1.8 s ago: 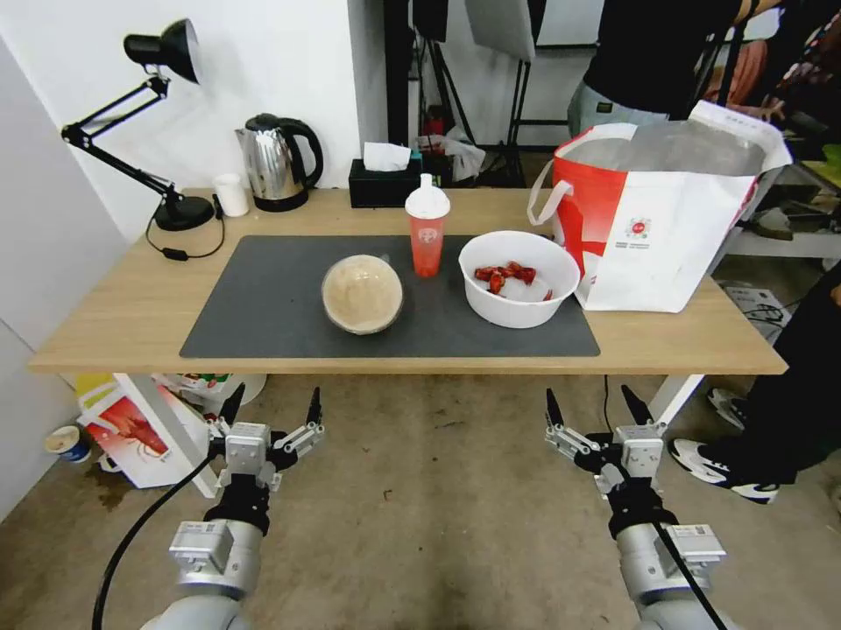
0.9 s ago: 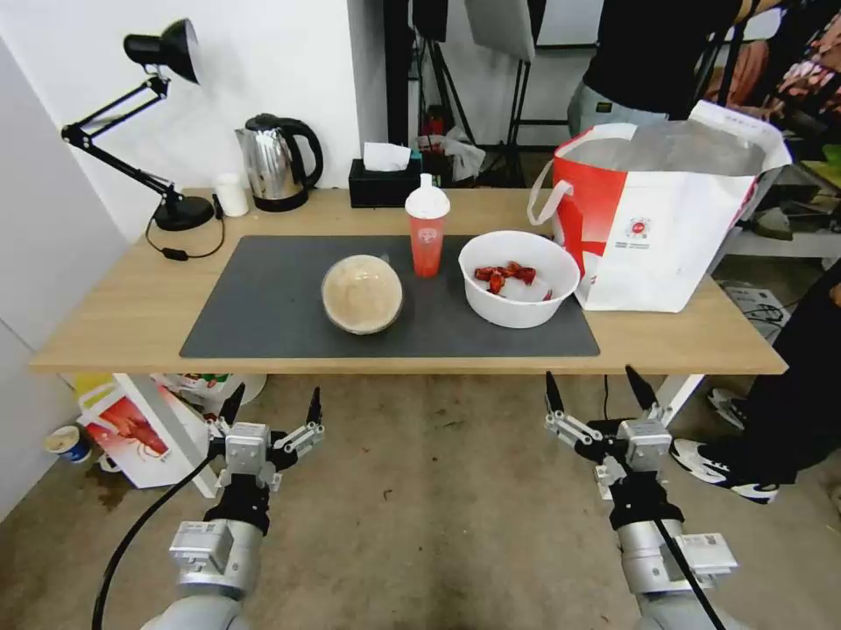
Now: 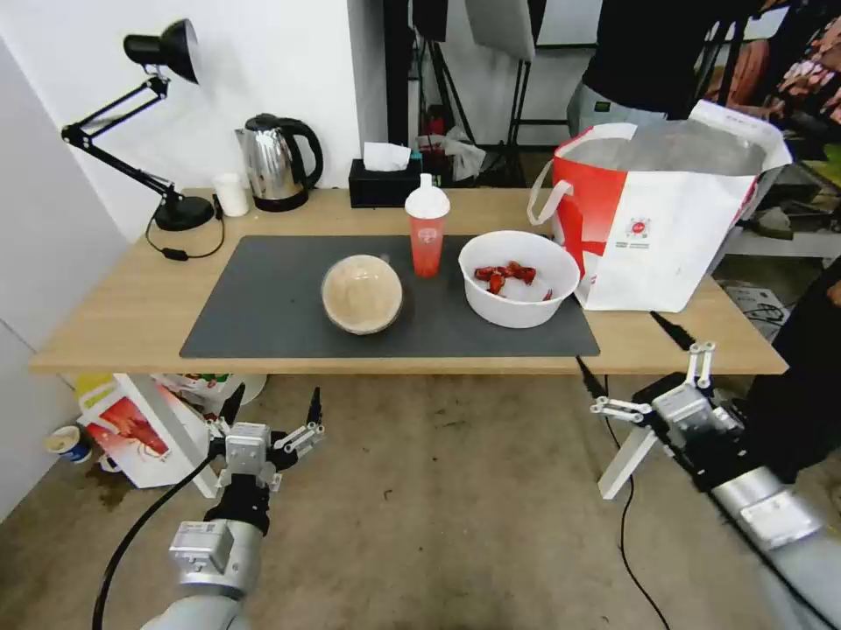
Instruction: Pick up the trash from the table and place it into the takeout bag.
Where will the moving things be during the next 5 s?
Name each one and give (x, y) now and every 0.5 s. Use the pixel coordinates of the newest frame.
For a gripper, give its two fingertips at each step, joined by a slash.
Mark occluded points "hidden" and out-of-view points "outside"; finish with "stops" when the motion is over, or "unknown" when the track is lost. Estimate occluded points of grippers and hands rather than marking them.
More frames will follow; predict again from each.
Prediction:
robot's right gripper: (650, 315)/(578, 358) (646, 282)/(587, 341) (602, 263)/(565, 339) (588, 226)/(575, 307) (596, 245)/(590, 316) (582, 240)/(573, 298) (577, 239)/(568, 290) (558, 240)/(549, 287) (533, 250)/(526, 294) (523, 260)/(518, 304) (522, 272)/(519, 315)

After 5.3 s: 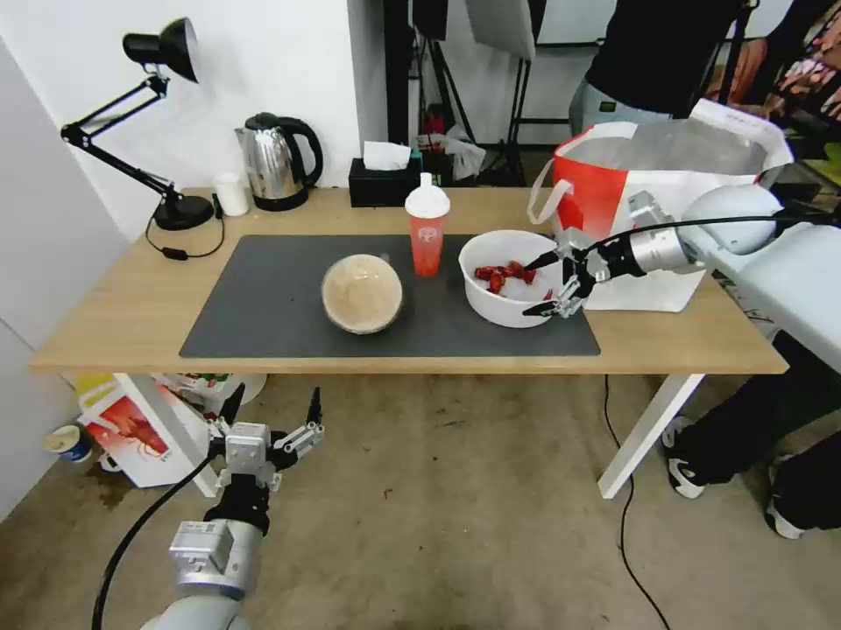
white plastic bowl with food scraps: (519, 278) (519, 278) (519, 278) (519, 278) (519, 278) (519, 278) (519, 277) (517, 265) (513, 236) (509, 206) (498, 140)
robot's right gripper: (527, 270)/(524, 312) (532, 273)/(532, 317) (533, 279)/(537, 325) (524, 282)/(531, 327) (524, 288)/(532, 330) (524, 305)/(527, 322) (524, 314)/(524, 314) (523, 314)/(523, 314) (515, 259)/(515, 260) (508, 234)/(508, 234) (500, 168)/(500, 168)

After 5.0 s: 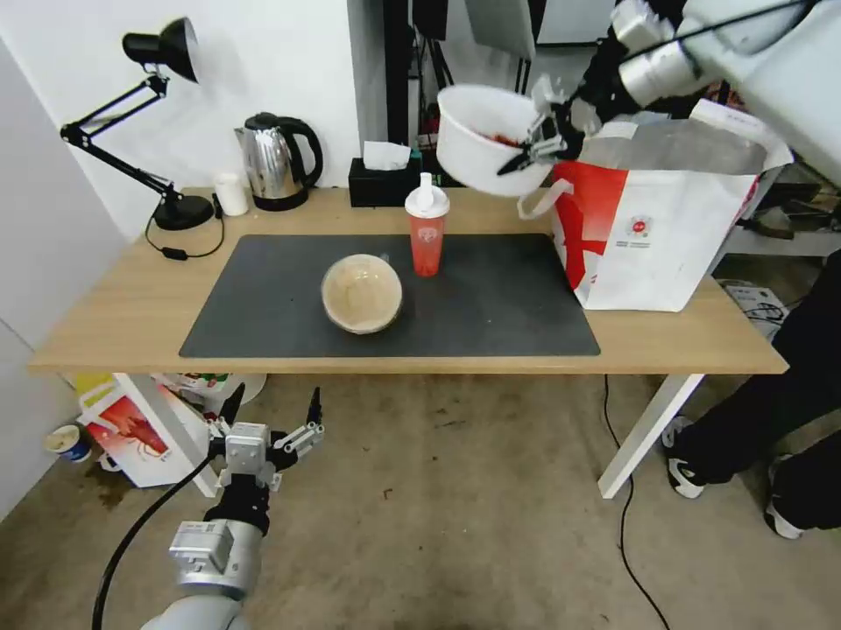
white plastic bowl with food scraps: (498, 140) (523, 92) (598, 102) (617, 120) (636, 138) (635, 124) (633, 110) (632, 102) (630, 118) (629, 129) (633, 135)
robot's right gripper: (500, 168)/(500, 168) (523, 122)/(523, 122) (588, 126)/(588, 126) (629, 156)/(629, 156) (631, 164)/(631, 164) (631, 156)/(631, 156) (627, 112)/(627, 113) (616, 122)/(616, 122) (616, 142)/(616, 142) (617, 149)/(617, 149) (628, 155)/(628, 155)

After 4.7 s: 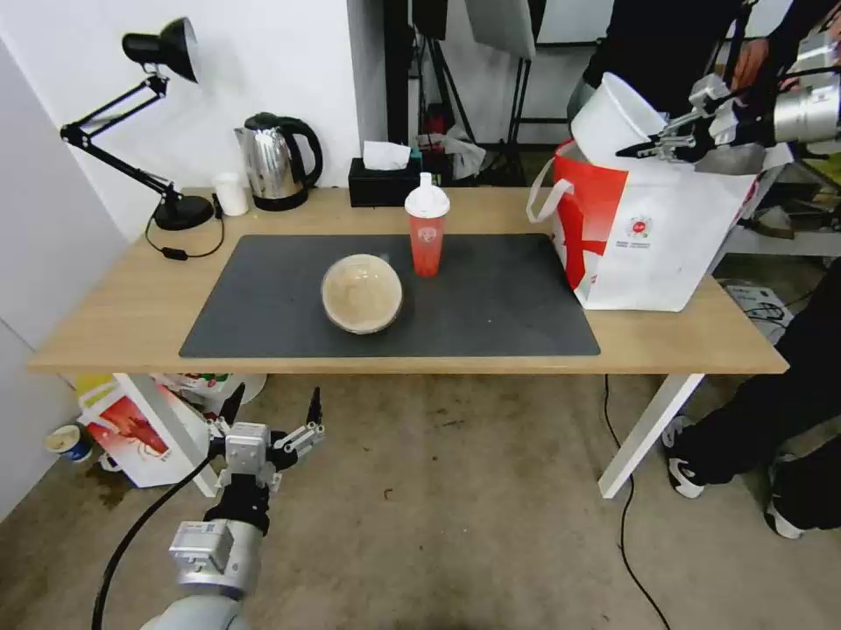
robot's right gripper: (621, 152)/(621, 152) (629, 157)/(629, 157) (629, 145)/(619, 162) (642, 112)/(621, 148) (644, 30)/(613, 66) (606, 55)/(555, 89) (609, 139)/(536, 167) (659, 236)/(579, 249) (642, 316)/(564, 330) (615, 356)/(540, 368) (597, 387)/(523, 397)

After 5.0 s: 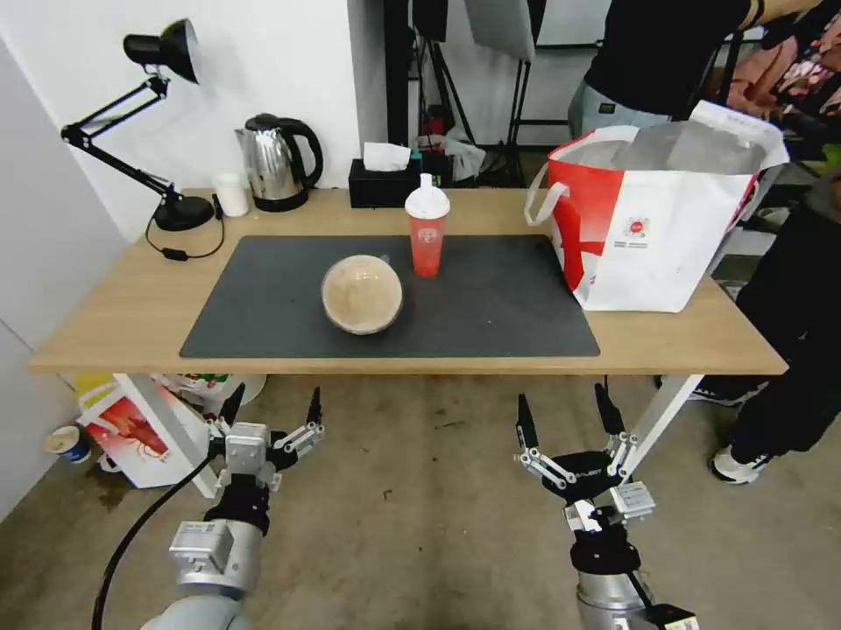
robot's right gripper: (597, 387)/(523, 397) (602, 394)/(527, 402) (603, 393)/(528, 401) (618, 364)/(537, 373) (612, 287)/(534, 301) (517, 270)/(466, 300) (503, 254)/(460, 277) (506, 243)/(462, 259) (514, 247)/(469, 259) (502, 242)/(458, 249) (491, 229)/(450, 234)

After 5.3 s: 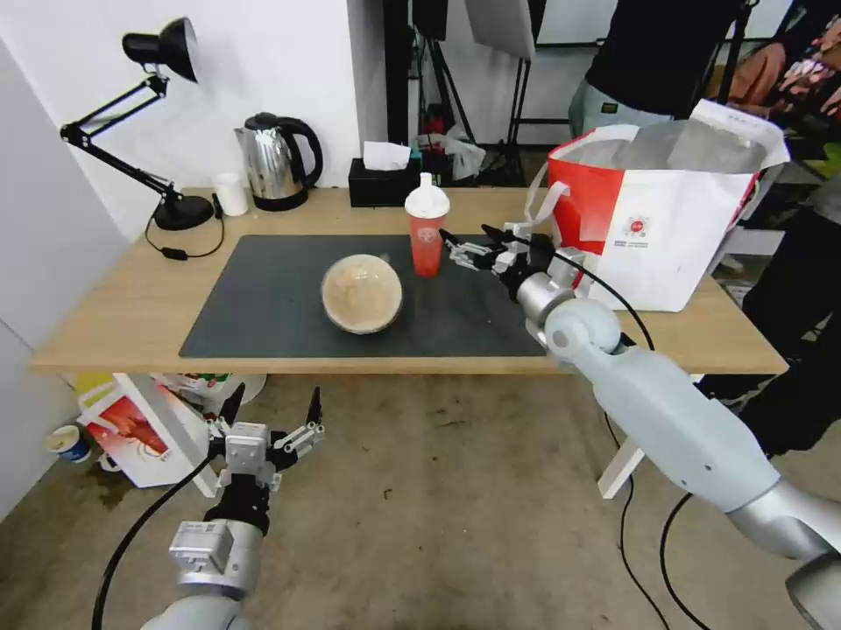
red drink cup with white lid: (427, 227) (427, 227) (427, 227) (427, 227) (427, 227) (424, 227) (420, 227) (423, 226) (443, 188) (483, 117) (516, 58)
robot's right gripper: (481, 226)/(441, 231) (464, 226)/(424, 230) (459, 224)/(419, 228) (454, 223)/(415, 227) (444, 218)/(406, 223) (438, 223)/(400, 228) (430, 231)/(403, 234) (425, 234)/(413, 235) (436, 195)/(434, 195) (459, 151)/(458, 151) (542, 50)/(540, 50)

